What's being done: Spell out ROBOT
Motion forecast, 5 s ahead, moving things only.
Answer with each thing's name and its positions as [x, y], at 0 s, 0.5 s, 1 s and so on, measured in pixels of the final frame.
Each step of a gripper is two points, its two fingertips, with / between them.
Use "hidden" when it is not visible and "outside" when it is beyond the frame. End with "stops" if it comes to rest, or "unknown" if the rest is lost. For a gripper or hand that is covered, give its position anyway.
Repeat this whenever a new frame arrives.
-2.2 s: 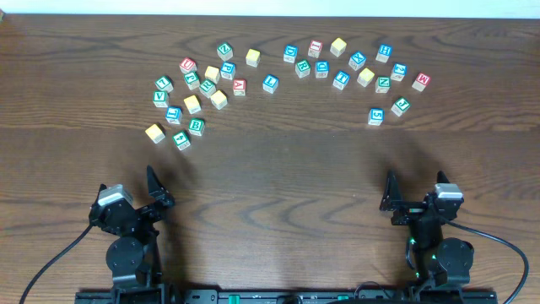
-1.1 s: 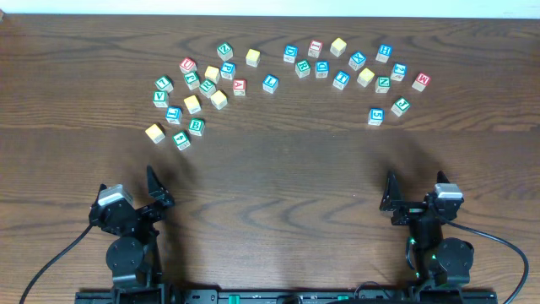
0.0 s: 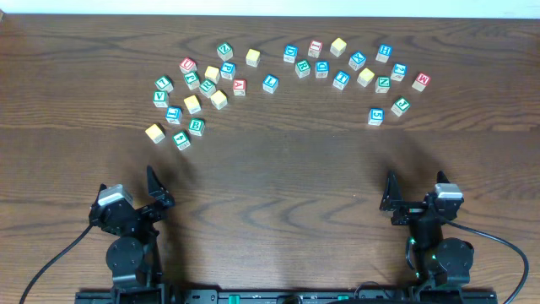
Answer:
robot's left gripper: [115, 181]/[158, 167] [115, 181]/[158, 167] [115, 181]/[158, 166] [117, 179]/[159, 166] [116, 174]/[161, 163] [119, 149]/[166, 142] [121, 118]/[168, 110] [147, 96]/[191, 90] [180, 76]/[220, 72] [186, 64]/[215, 50] [196, 76]/[217, 62]

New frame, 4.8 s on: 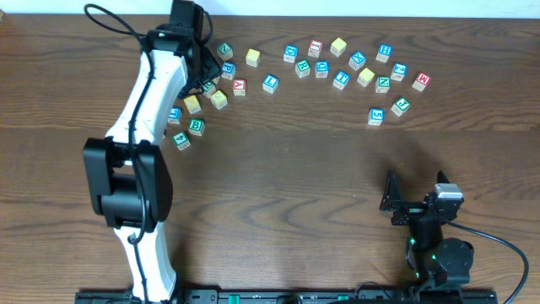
robot's left gripper: [193, 77]/[215, 63] [201, 77]/[221, 64] [203, 85]/[222, 73] [201, 80]/[218, 69] [201, 85]/[218, 74] [202, 84]/[216, 75] [204, 82]/[214, 76] [205, 82]/[213, 77] [205, 67]/[215, 64] [247, 116]/[257, 116] [254, 114]/[263, 115]

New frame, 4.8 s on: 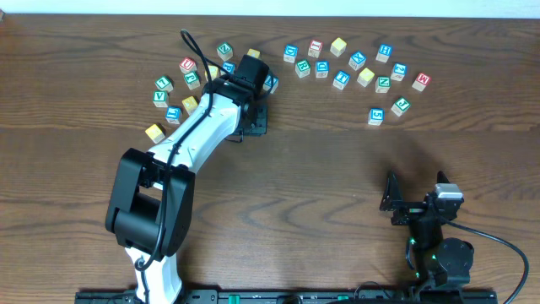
robot's left gripper: [251, 117]/[261, 117] [254, 118]/[263, 119] [252, 120]/[265, 121] [251, 122]/[266, 123] [252, 35]/[272, 37] [244, 36]/[266, 41] [247, 42]/[267, 48] [248, 42]/[268, 47] [243, 40]/[264, 45] [244, 42]/[263, 46] [246, 44]/[261, 48]

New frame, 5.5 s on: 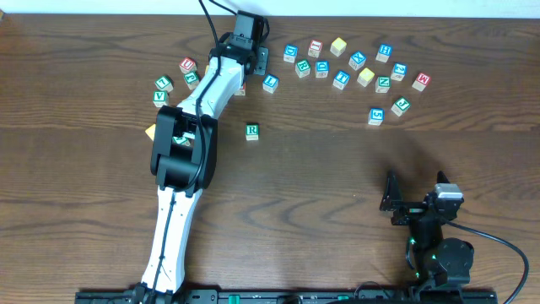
robot's left gripper: [247, 45]/[258, 47] [247, 42]/[257, 45] [243, 36]/[254, 36] [266, 89]/[276, 89] [269, 107]/[279, 106] [272, 117]/[281, 116] [269, 121]/[278, 120] [266, 121]/[279, 120] [270, 114]/[283, 113] [276, 100]/[286, 102] [289, 122]/[290, 123]

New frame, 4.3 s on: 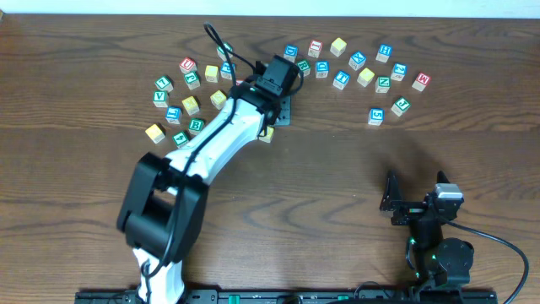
robot's left gripper: [269, 101]/[283, 102] [287, 114]/[288, 115] [290, 126]/[292, 127] [281, 118]/[282, 118] [277, 115]/[279, 115] [222, 86]/[225, 85] [188, 95]/[214, 94] [201, 107]/[222, 110] [192, 107]/[213, 109] [196, 114]/[212, 115] [200, 115]/[209, 116]

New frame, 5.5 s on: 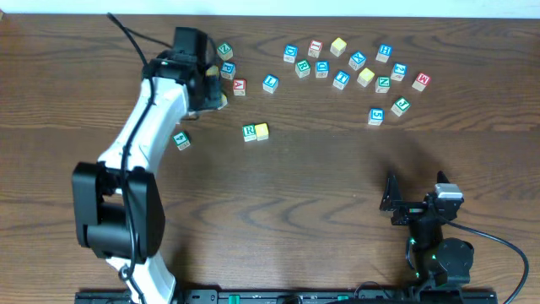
robot's left gripper: [212, 88]/[222, 87] [290, 101]/[300, 101] [286, 111]/[296, 111] [279, 115]/[289, 114] [276, 118]/[285, 117] [276, 118]/[285, 117] [271, 120]/[289, 118] [272, 119]/[289, 118] [268, 97]/[289, 97] [228, 94]/[251, 92] [214, 93]/[236, 89]

